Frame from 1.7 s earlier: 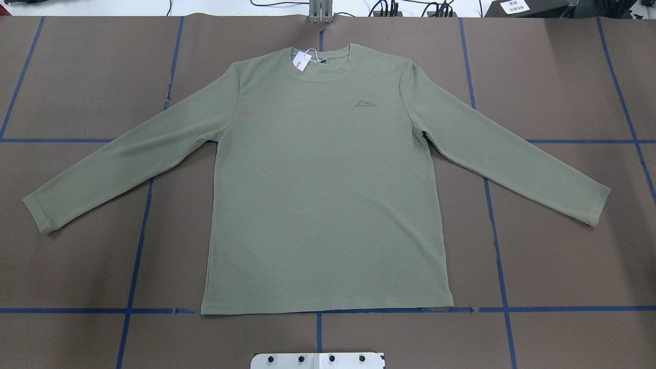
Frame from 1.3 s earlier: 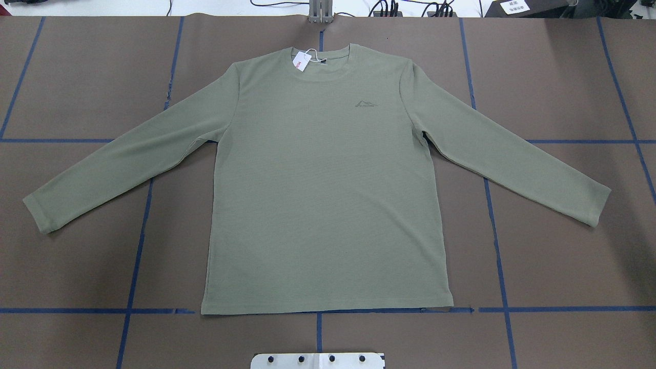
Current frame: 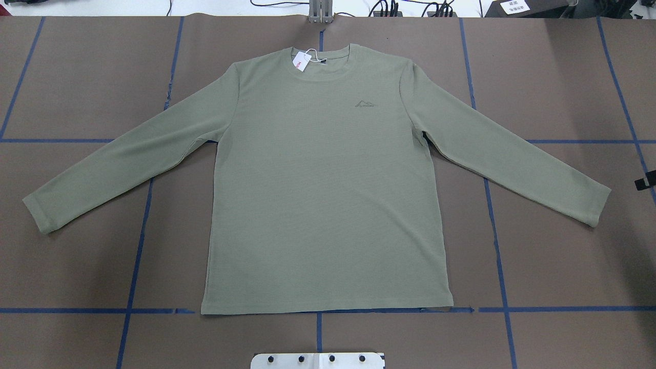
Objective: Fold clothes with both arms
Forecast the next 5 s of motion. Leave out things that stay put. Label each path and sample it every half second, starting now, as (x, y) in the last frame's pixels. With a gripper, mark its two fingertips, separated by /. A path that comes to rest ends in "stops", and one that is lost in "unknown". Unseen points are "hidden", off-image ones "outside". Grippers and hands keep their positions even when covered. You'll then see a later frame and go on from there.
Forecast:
green long-sleeve shirt: (322, 179) (322, 179) (322, 179) (322, 179) (322, 179) (322, 179) (321, 179) (317, 178) (311, 178) (303, 178) (299, 181)
robot's right gripper: (630, 189)/outside (597, 197)/(632, 194) (582, 196)/(615, 193) (581, 201)/(614, 199) (582, 205)/(611, 203) (591, 204)/(595, 204) (583, 196)/(584, 196) (534, 148)/(536, 148) (462, 92)/(464, 92) (364, 38)/(366, 38) (248, 85)/(250, 85)

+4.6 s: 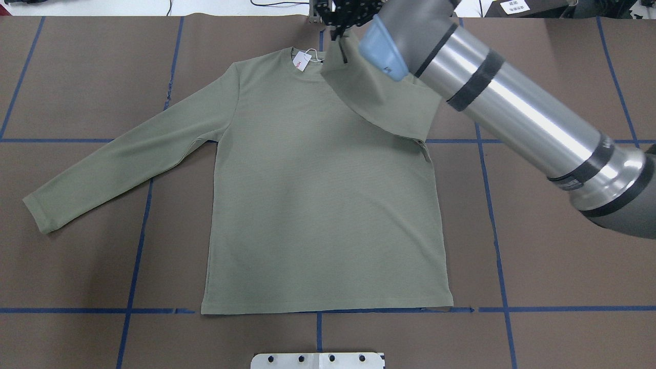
robot's left gripper: outside outside outside outside outside outside outside outside/(22, 175) (13, 210)/(52, 197) (12, 212)/(51, 199) (17, 212)/(52, 200)
robot's right gripper: (339, 38)/(341, 38) (242, 95)/(244, 95) (239, 123)/(241, 123) (207, 133)/(214, 132) (182, 127)/(218, 125) (224, 118)/(266, 120) (312, 100)/(353, 103) (411, 95)/(453, 93) (483, 107)/(524, 102) (492, 110)/(533, 104) (492, 109)/(533, 104)

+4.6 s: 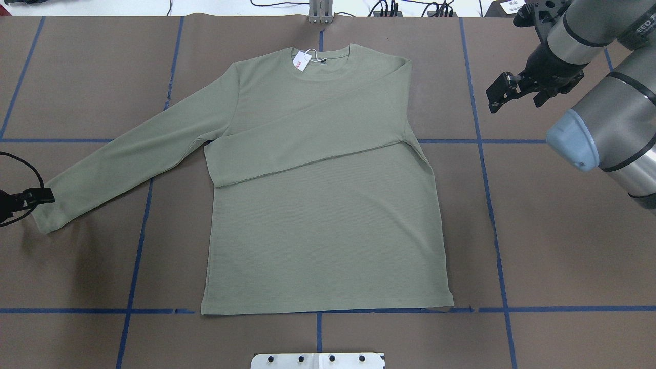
green long-sleeve shirt: (299, 181) (299, 181) (299, 181) (299, 181) (299, 181) (300, 181) (305, 181) (310, 181) (317, 183) (322, 184) (323, 185)
robot's left gripper: (12, 212)/(51, 199) (18, 212)/(52, 200) (22, 212)/(51, 201) (23, 213)/(52, 202) (32, 214)/(52, 206) (47, 209)/(47, 208) (67, 204)/(68, 203) (125, 136)/(126, 135) (191, 56)/(192, 55) (315, 60)/(316, 59) (376, 116)/(377, 115)
robot's right gripper: (492, 110)/(533, 104) (492, 109)/(533, 104) (492, 109)/(533, 104) (492, 109)/(533, 104) (492, 109)/(533, 104) (493, 109)/(534, 103) (508, 112)/(549, 107) (545, 137)/(587, 135) (559, 149)/(602, 147) stops

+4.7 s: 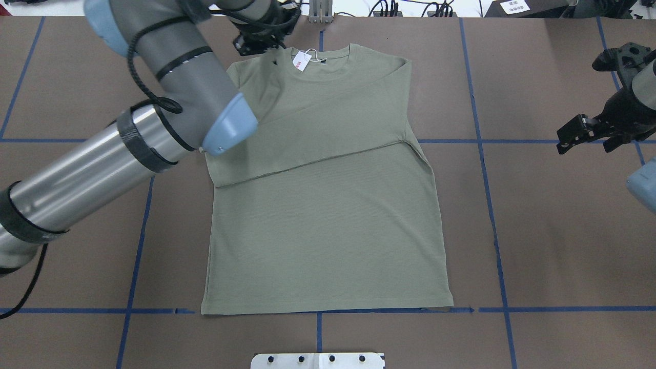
robot's left gripper: (359, 92)/(360, 92) (379, 121)/(380, 120) (411, 155)/(422, 146) (390, 169)/(423, 147) (335, 166)/(373, 151) (247, 181)/(288, 176) (210, 188)/(253, 187) stops
robot's right gripper: (560, 151)/(603, 150) (558, 151)/(601, 150) (554, 148)/(596, 147) (548, 144)/(590, 143) (518, 150)/(559, 154) (461, 205)/(502, 211) (427, 262)/(468, 267) (425, 286)/(465, 289) (426, 296)/(464, 298) (428, 301)/(462, 303) (434, 304)/(454, 305)

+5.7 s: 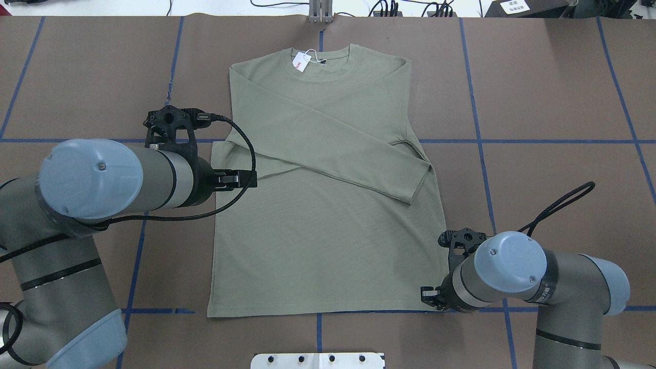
robot's left gripper: (205, 182)/(249, 180) (206, 224)/(249, 216) (204, 287)/(244, 276) (196, 293)/(235, 282) (198, 296)/(233, 287) (202, 305)/(233, 297) (207, 306)/(230, 300) (215, 304)/(222, 302) (217, 303)/(218, 303) (204, 307)/(226, 301) (191, 311)/(232, 299)
robot's right gripper: (438, 304)/(440, 304) (431, 298)/(433, 298) (428, 285)/(430, 285) (427, 280)/(429, 280) stops

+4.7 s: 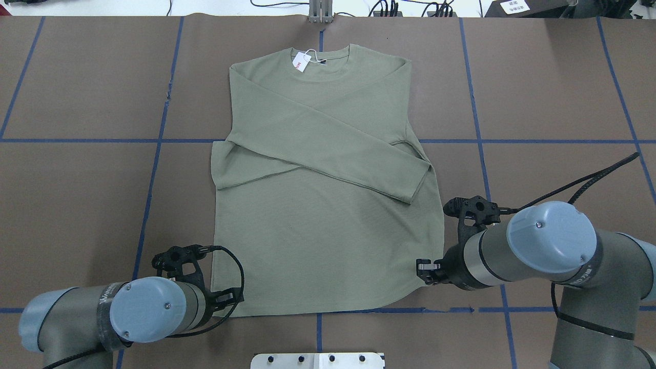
green long-sleeve shirt: (325, 186) (325, 186) (325, 186) (324, 187) (323, 188) (318, 218) (321, 242) (317, 218) (318, 191) (313, 178) (316, 175)
robot's left gripper: (194, 309)/(231, 299) (193, 311)/(231, 300) (203, 310)/(225, 304) (216, 309)/(218, 308) (211, 312)/(213, 311) (192, 342)/(194, 342) outside (185, 322)/(187, 322) (186, 216)/(188, 216) (183, 150)/(184, 150) (194, 131)/(196, 130)
robot's right gripper: (427, 278)/(429, 279) (428, 278)/(430, 279) (429, 278)/(431, 278) (430, 276)/(432, 277) (434, 276)/(436, 276) (456, 296)/(458, 296) (485, 338)/(487, 338) (462, 264)/(464, 264) (442, 167)/(444, 168) (421, 126)/(423, 126) (406, 103)/(408, 103)

